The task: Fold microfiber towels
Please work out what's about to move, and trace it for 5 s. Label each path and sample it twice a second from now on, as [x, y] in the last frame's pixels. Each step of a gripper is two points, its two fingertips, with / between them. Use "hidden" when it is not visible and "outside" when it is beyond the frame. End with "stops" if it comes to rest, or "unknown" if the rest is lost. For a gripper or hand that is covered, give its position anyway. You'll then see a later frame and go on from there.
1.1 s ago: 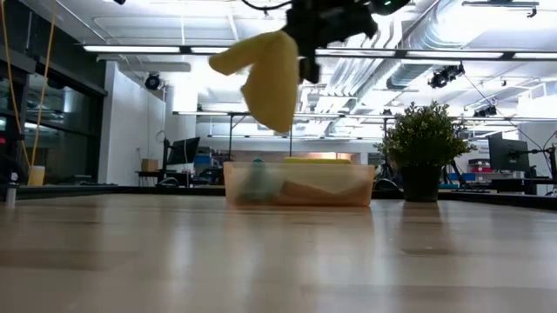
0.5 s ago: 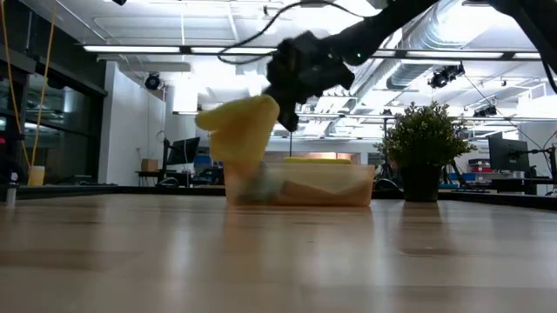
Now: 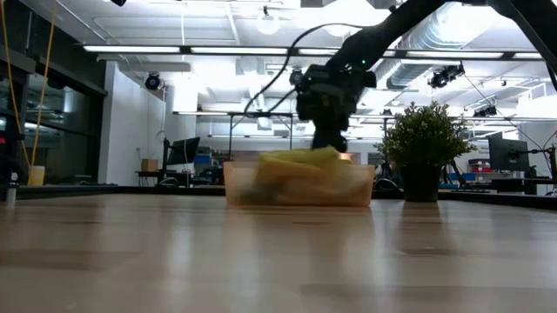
yellow microfiber towel: [298, 169] [331, 170] [336, 171] stops
robot's left gripper: outside outside [184, 0]/[184, 0] [181, 2]/[181, 2] [206, 4]/[206, 4] [169, 12]/[169, 12] [138, 44]/[138, 44] [139, 69]/[139, 69] stops
robot's right gripper: [309, 152]/[309, 152] [341, 167]/[341, 167] [345, 166]/[350, 171] [341, 101]/[344, 112] [364, 32]/[363, 55] [366, 32]/[366, 34] [365, 27]/[365, 27] [379, 53]/[379, 53] [426, 65]/[426, 65] [438, 83]/[438, 83] [438, 90]/[438, 90]

